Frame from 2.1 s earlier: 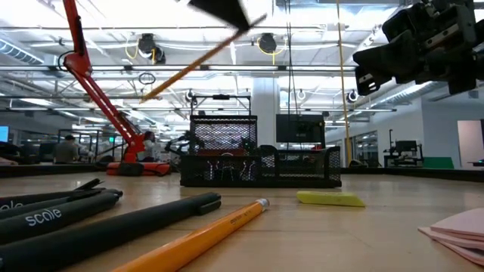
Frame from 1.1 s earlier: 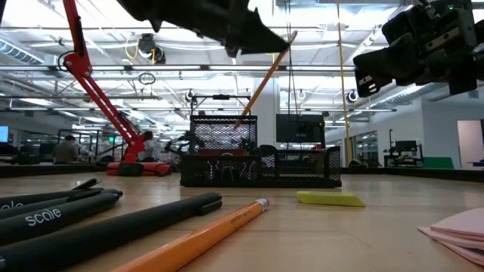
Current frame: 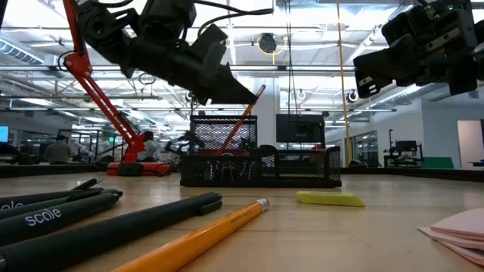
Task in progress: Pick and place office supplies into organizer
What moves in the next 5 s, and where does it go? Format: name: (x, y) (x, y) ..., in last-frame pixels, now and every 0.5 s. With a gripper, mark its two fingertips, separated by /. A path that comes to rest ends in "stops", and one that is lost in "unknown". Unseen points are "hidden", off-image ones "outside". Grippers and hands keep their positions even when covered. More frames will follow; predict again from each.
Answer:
orange pencil: (237, 128) (225, 137) stops
orange pencil: (193, 243) (193, 243) (193, 243) (193, 243) (193, 243) (193, 243) (193, 243) (193, 243) (193, 243) (193, 243) (219, 241)
black pen: (106, 233) (106, 233) (106, 233) (106, 233) (106, 233) (106, 233) (106, 233) (106, 233) (106, 233) (106, 233) (91, 233)
black mesh organizer: (259, 156) (251, 155) stops
robot's left gripper: (257, 102)/(257, 102) (252, 113)/(253, 113) (251, 114)/(253, 113) (248, 101)/(255, 99) (224, 78)/(228, 77) (177, 116)/(182, 110) (75, 150)/(75, 144) (131, 125)/(138, 98) (273, 55)/outside (244, 140)/(291, 107) (253, 212)/(299, 204)
robot's right gripper: (356, 60)/(356, 60) (355, 60)/(355, 60) (355, 60)/(355, 60) (355, 60)/(355, 60) (355, 62)/(355, 62) (352, 66)/(352, 66) (352, 66)/(352, 66) (352, 66)/(352, 66) (354, 69)/(354, 69) (353, 61)/(353, 61) (357, 73)/(357, 73)

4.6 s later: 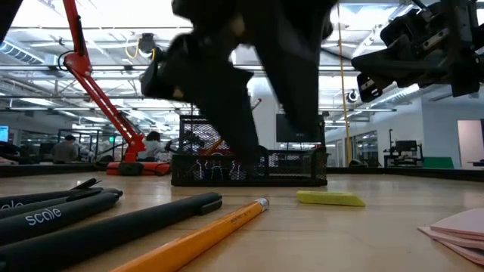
orange pencil: (193, 243) (226, 241) (259, 238) (259, 238) (259, 238) (202, 236) (144, 234) (87, 232) (87, 232) (92, 216) (102, 206)
black pen: (53, 216) (53, 215) (53, 215) (53, 215) (53, 215) (52, 214) (52, 213) (51, 212) (51, 212) (50, 205) (47, 197)
black pen: (106, 233) (88, 233) (70, 233) (70, 233) (70, 233) (69, 228) (68, 224) (67, 220) (67, 220) (67, 209) (67, 202)
robot's left gripper: (249, 160)/(297, 135) (255, 211)/(301, 202) (322, 146)/(375, 118) (228, 154)/(258, 148) (206, 189)/(253, 187) (175, 233)/(220, 238) (155, 231)/(184, 240) (137, 225)/(151, 232) (138, 254)/(154, 261) (144, 253)/(160, 260) (184, 236)/(186, 239)
robot's right gripper: (353, 61)/(353, 61) (359, 72)/(359, 72) (360, 64)/(360, 64) (361, 70)/(361, 70) (361, 70)/(361, 70) (361, 70)/(361, 70) (361, 71)/(361, 71) (361, 71)/(361, 71) (362, 75)/(362, 75) stops

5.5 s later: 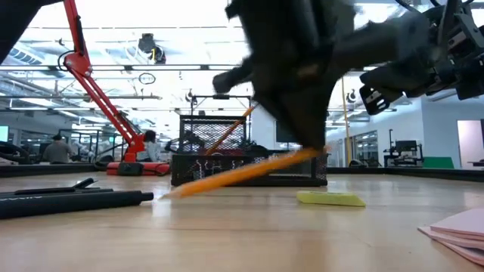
orange pencil: (246, 172) (272, 67) hidden hidden (284, 8) (252, 19) (226, 49) (225, 80) (227, 105) (230, 131) (228, 133)
robot's left gripper: (315, 145)/(315, 145) (313, 36)/(314, 36) outside outside outside outside (240, 28)/(240, 27) (239, 46)/(239, 46) (243, 76)/(243, 76) (251, 109)/(251, 109) (249, 117)/(249, 117)
robot's right gripper: (362, 77)/(362, 77) (362, 77)/(362, 78) (363, 78)/(363, 78) (362, 77)/(362, 77) (363, 79)/(363, 79) (365, 88)/(365, 88) (366, 89)/(366, 89) (357, 76)/(357, 76) (357, 75)/(357, 76) stops

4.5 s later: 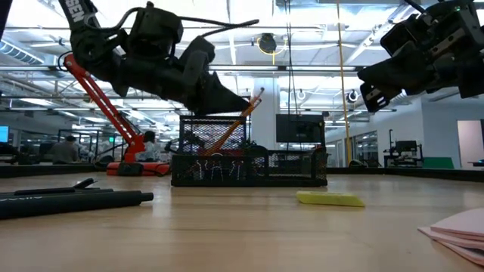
black pen: (39, 194) (39, 194) (39, 194) (39, 194) (39, 194) (39, 194) (39, 193) (39, 190) (41, 189) (49, 187) (70, 185)
robot's left gripper: (251, 109)/(251, 109) (249, 117)/(249, 117) (250, 115)/(251, 111) (231, 84)/(233, 81) (118, 102)/(116, 93) (87, 174)/(76, 170) (90, 189)/(82, 190) (110, 169)/(110, 171) (104, 135)/(114, 128) (42, 207)/(51, 213) (50, 217)/(50, 218)

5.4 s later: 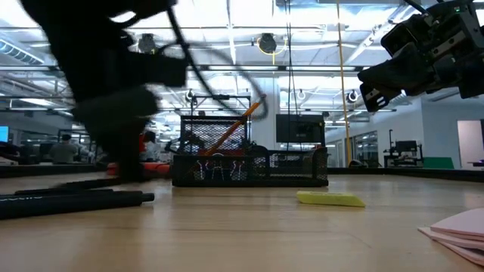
black pen: (110, 181) (217, 43) (233, 66) (229, 94) (229, 101) (230, 104) (230, 101) (225, 107) (222, 122) (213, 137) (210, 141)
black mesh organizer: (249, 155) (249, 155) (249, 155) (244, 155) (241, 156) (239, 156) stops
robot's left gripper: (139, 177)/(140, 179) (243, 17)/(244, 17) (247, 65)/(248, 65) (235, 95)/(236, 95) (239, 86)/(241, 87) (241, 90)/(243, 90) (239, 97)/(241, 97) (233, 95)/(235, 95) (233, 117)/(235, 118) (234, 118)/(238, 120) (234, 87)/(238, 89)

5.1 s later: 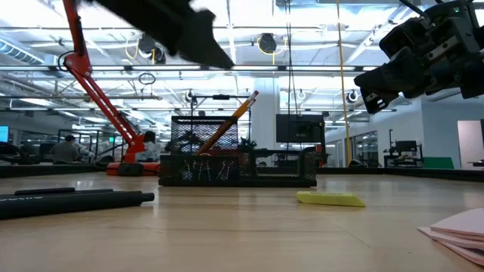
black pen: (47, 197) (47, 197) (47, 197) (47, 197) (47, 197) (46, 197) (45, 196) (62, 184) (148, 120) (218, 32) (226, 73)
robot's left gripper: (230, 66)/(234, 68) (132, 89)/(129, 86) (106, 158)/(101, 160) (114, 156)/(110, 156) (104, 216)/(99, 224) (91, 202)/(85, 208) (54, 204)/(46, 210) (104, 200)/(102, 202) (206, 87)/(206, 87) (244, 3)/(244, 3) (246, 40)/(246, 40)

